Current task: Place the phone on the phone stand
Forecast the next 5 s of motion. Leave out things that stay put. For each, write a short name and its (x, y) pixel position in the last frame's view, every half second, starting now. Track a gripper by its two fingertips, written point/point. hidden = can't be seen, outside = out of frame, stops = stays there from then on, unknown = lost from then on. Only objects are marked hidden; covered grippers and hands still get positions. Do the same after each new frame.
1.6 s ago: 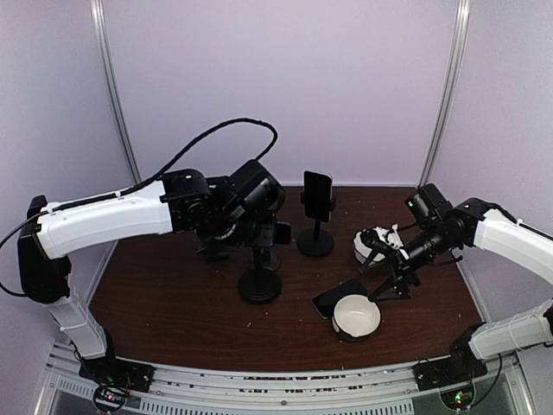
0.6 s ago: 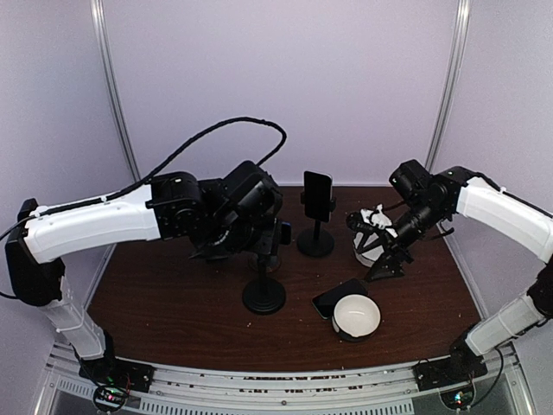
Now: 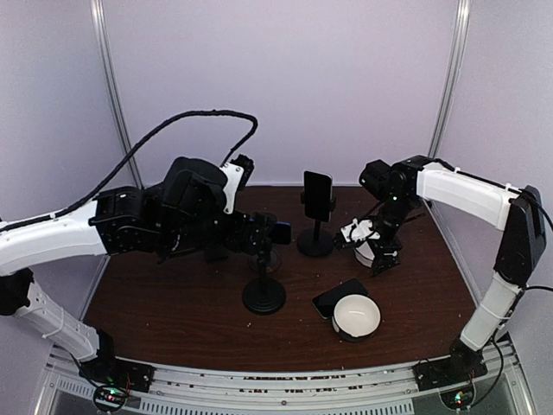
black phone with teal edge: (340, 298) (340, 299) (340, 299) (338, 297) (336, 294) (333, 283) (325, 247) (316, 194) (314, 186) (315, 189) (316, 197)
robot's left gripper: (233, 208)/(272, 225) (218, 186)/(256, 206) (205, 195)/(243, 212) (203, 195)/(242, 209) (191, 202)/(230, 211) (196, 203)/(231, 209) (228, 204)/(253, 205) (268, 202)/(287, 199) (278, 188)/(297, 185) (285, 172)/(299, 168) (303, 188)/(307, 187)
robot's right gripper: (372, 275)/(357, 246) (367, 283)/(346, 258) (359, 301)/(336, 280) (352, 300)/(336, 283) (351, 300)/(336, 282) (349, 287)/(336, 267) (339, 259)/(333, 233) (323, 218)/(330, 190) (320, 201)/(333, 177) (322, 213)/(330, 183) (325, 222)/(329, 189)

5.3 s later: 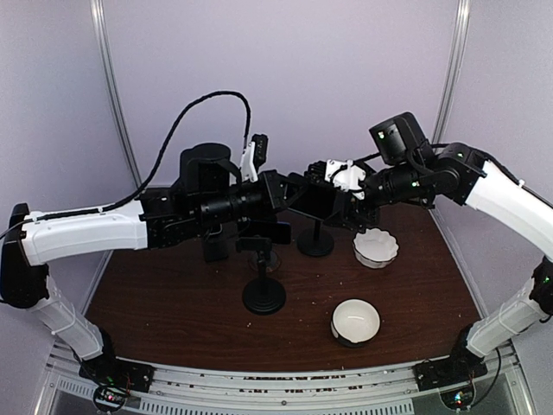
black phone with teal edge: (314, 199) (300, 207) (301, 193) (303, 198) (305, 236) (301, 255) (295, 249) (306, 254) (309, 232) (310, 237) (310, 243)
robot's left gripper: (304, 189)/(305, 188) (283, 197)/(284, 197) (279, 178)/(279, 178) (279, 180)/(286, 185) (271, 193)/(282, 217) (290, 234)/(292, 254) (303, 239)/(303, 244) (309, 244)/(309, 246) (308, 215)/(309, 217) (313, 212)/(315, 220) (315, 226)/(317, 234)
robot's right gripper: (324, 223)/(329, 188) (346, 175)/(350, 163) (332, 189)/(329, 188) (329, 197)/(328, 197) (333, 227)/(332, 224) (325, 243)/(324, 239) (319, 239)/(318, 236) (340, 233)/(334, 215) (336, 227)/(333, 221) (334, 227)/(333, 225) (332, 235)/(332, 234)

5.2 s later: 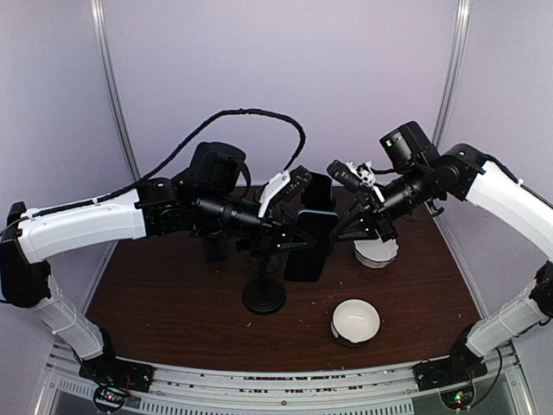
black phone with teal edge: (310, 246) (299, 248) (241, 218) (211, 216) (210, 218) (216, 225) (251, 237) (268, 246) (278, 253) (273, 260) (267, 264)
black round-base phone stand: (263, 278) (263, 278) (263, 278) (263, 278) (263, 278) (263, 279) (266, 283) (269, 290) (272, 297) stops
robot's left gripper: (313, 239)/(314, 244) (300, 242)/(301, 243) (240, 212)/(241, 214) (209, 208)/(210, 209) (209, 210)/(210, 212) (210, 215)/(211, 217) (247, 228)/(248, 229) (276, 243)/(276, 245) (279, 247)/(279, 249) (272, 255)/(271, 257) (268, 257)/(268, 259)
robot's right gripper: (331, 238)/(330, 236) (332, 237)/(327, 221) (294, 245)/(297, 231) (267, 250)/(275, 238) (266, 251)/(271, 243) (266, 249)/(269, 245) (270, 254)/(272, 249) (282, 268)/(282, 263) (283, 271)/(282, 266) stops

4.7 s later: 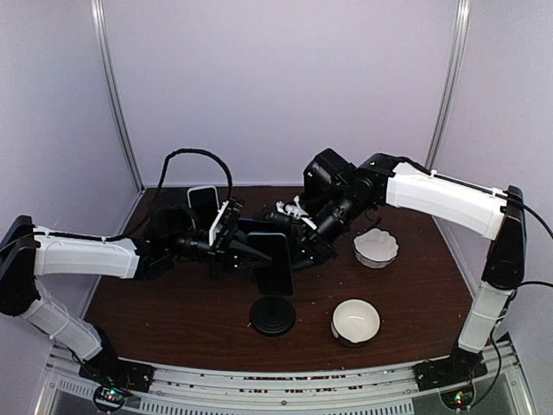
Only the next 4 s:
robot's left gripper: (271, 257)/(271, 259) (266, 257)/(265, 258) (265, 254)/(265, 255) (265, 251)/(265, 253) (272, 251)/(272, 253) (268, 245)/(271, 253) (263, 243)/(272, 269) (219, 214)/(235, 248) (139, 172)/(174, 192)
robot's right gripper: (284, 272)/(283, 267) (282, 273)/(280, 267) (283, 269)/(282, 263) (295, 269)/(294, 263) (295, 265)/(294, 260) (296, 271)/(295, 260) (303, 272)/(301, 256) (350, 237)/(352, 218) (397, 210)/(415, 191)

